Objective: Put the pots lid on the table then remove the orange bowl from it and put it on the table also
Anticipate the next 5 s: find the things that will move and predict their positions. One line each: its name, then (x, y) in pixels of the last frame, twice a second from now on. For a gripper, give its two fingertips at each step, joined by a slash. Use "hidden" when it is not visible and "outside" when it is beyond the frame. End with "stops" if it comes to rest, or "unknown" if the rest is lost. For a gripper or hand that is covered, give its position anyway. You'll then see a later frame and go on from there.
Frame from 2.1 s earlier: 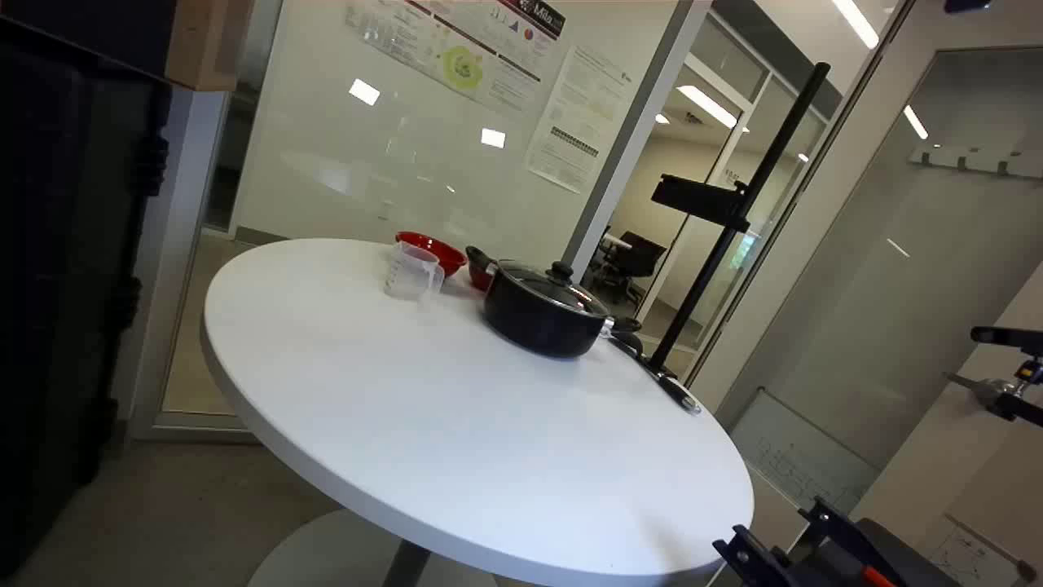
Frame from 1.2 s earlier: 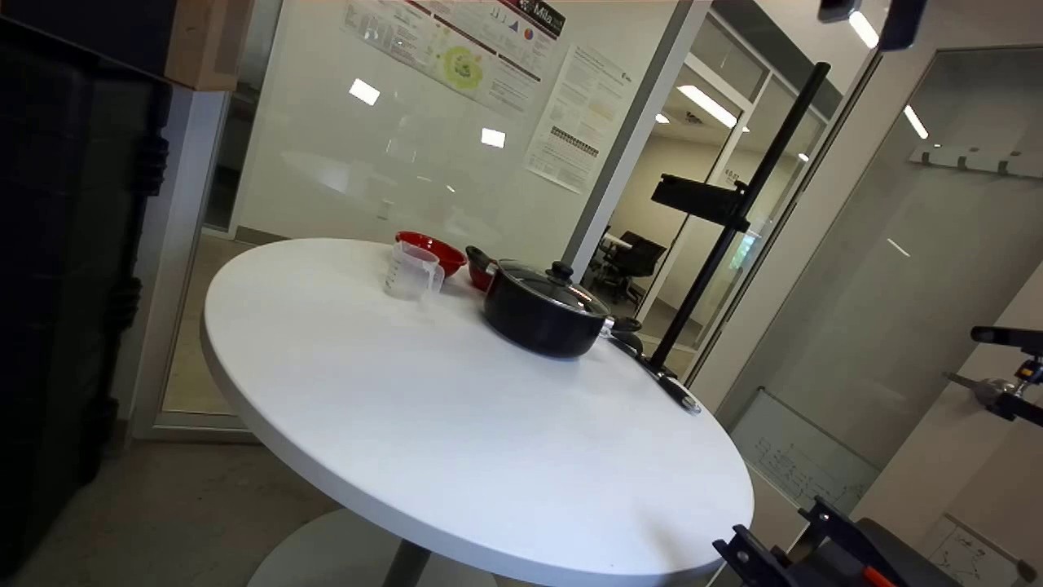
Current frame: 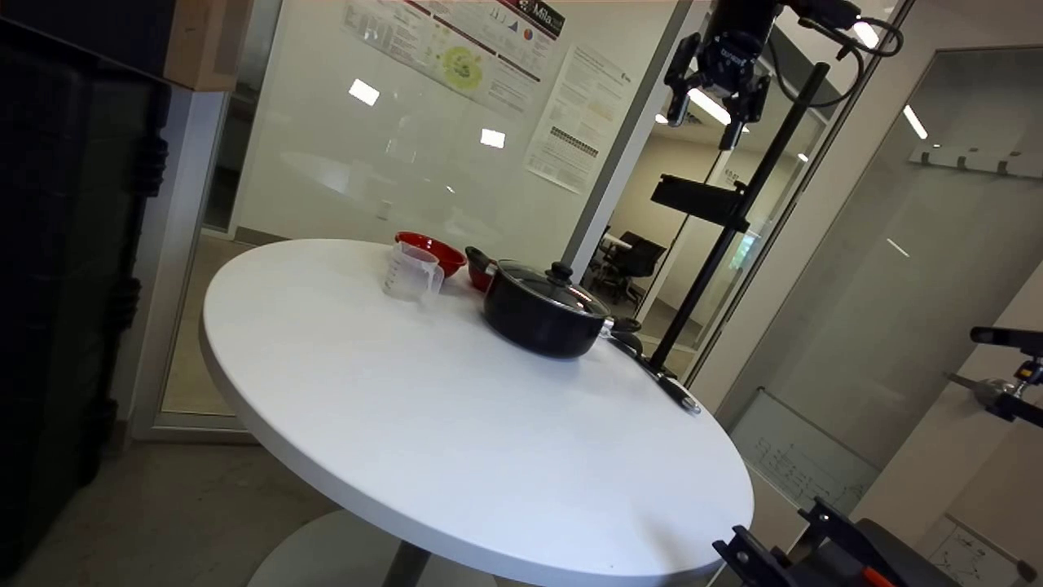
gripper: (724, 150)/(676, 129) (720, 153)/(672, 133) (696, 182)/(651, 166) (656, 222)/(615, 208) (625, 233)/(589, 222) (599, 247)/(564, 239) (582, 266)/(548, 260) (575, 267)/(553, 263) (584, 271)/(554, 266) (576, 276)/(559, 273) (576, 269)/(559, 266)

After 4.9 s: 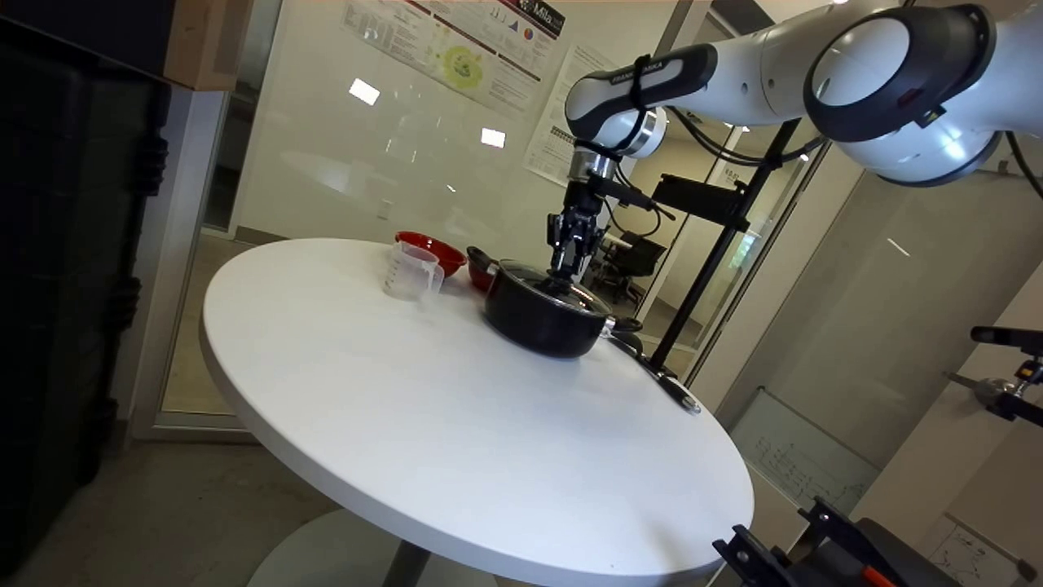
glass pot lid with black knob: (554, 287) (557, 238) (547, 215) (532, 240) (522, 264) (523, 313) (546, 369) (570, 391) (585, 398) (594, 411) (603, 424)
gripper: (576, 275)/(559, 272) (578, 224)/(561, 220) (569, 205)/(552, 199) (553, 222)/(535, 219) (542, 233)/(525, 232) (546, 281)/(531, 284) (568, 344)/(555, 352) (592, 359)/(580, 369) (606, 364)/(596, 375) (616, 378)/(606, 389) (623, 390)/(613, 402)

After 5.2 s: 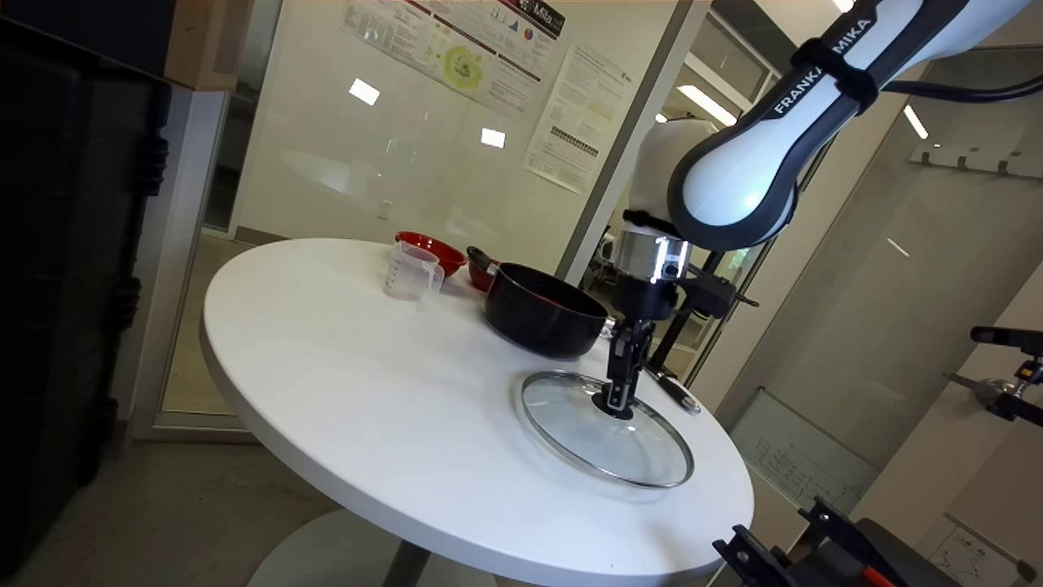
gripper: (624, 394)/(614, 406) (626, 403)/(616, 415) (625, 402)/(615, 414) (627, 400)/(616, 411) (624, 396)/(613, 409) (625, 378)/(608, 394) (618, 326)/(595, 333) (606, 239)/(574, 235) (606, 222)/(572, 217) (609, 247)/(574, 243) (603, 281)/(568, 279)

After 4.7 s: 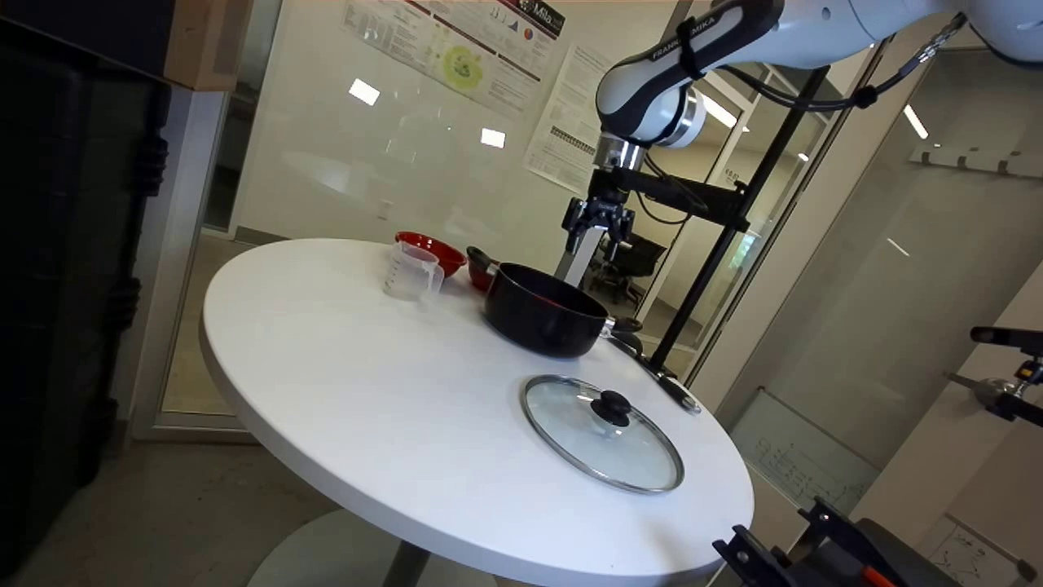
red-orange bowl: (544, 316) (544, 316) (544, 316) (544, 316) (544, 316) (544, 316) hidden hidden hidden hidden (522, 263)
gripper: (608, 260)/(573, 256) (600, 290)/(567, 289) (597, 296)/(566, 296) (587, 298)/(557, 298) (571, 304)/(544, 306) (566, 316)/(541, 320) (558, 327)/(547, 329) (552, 318)/(549, 318) (547, 302)/(544, 302) (531, 278)/(529, 279) (518, 246)/(516, 246)

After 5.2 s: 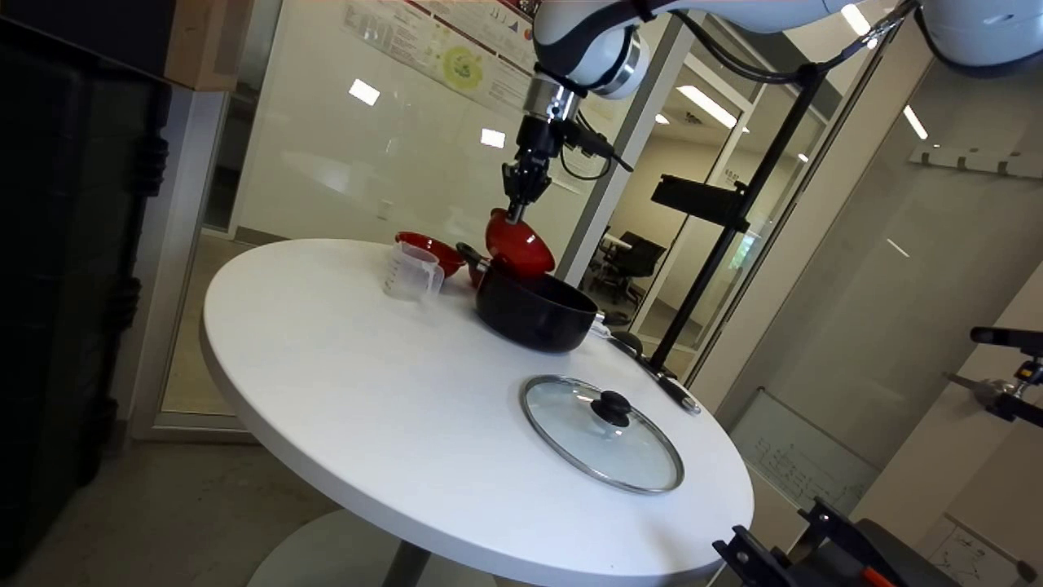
red-orange bowl: (518, 245) (497, 202) (453, 223) (444, 253) (460, 295) (492, 329) (506, 333) (513, 335) (517, 339) (517, 344) (512, 348)
gripper: (515, 224)/(513, 223) (492, 176)/(490, 176) (448, 199)/(446, 199) (428, 223)/(426, 223) (453, 288)/(451, 290) (490, 325)/(489, 328) (503, 330)/(502, 333) (510, 334)/(509, 337) (518, 344)/(518, 348) (518, 353)/(517, 357) (516, 359)/(516, 362)

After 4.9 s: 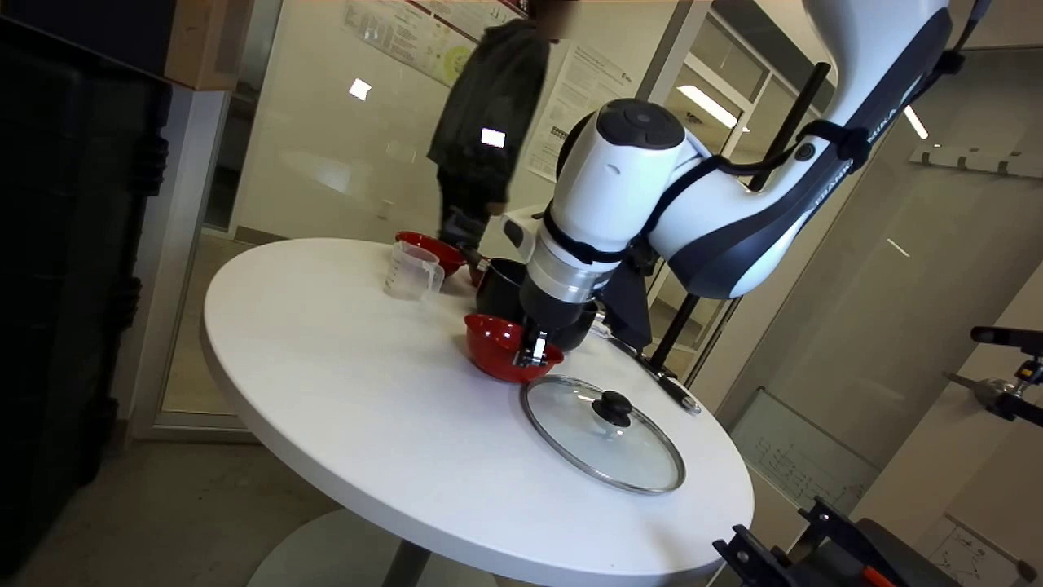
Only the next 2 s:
gripper: (516, 359)/(516, 362) (517, 353)/(515, 371) (525, 345)/(516, 387) (542, 306)/(524, 333) (536, 210)/(502, 206)

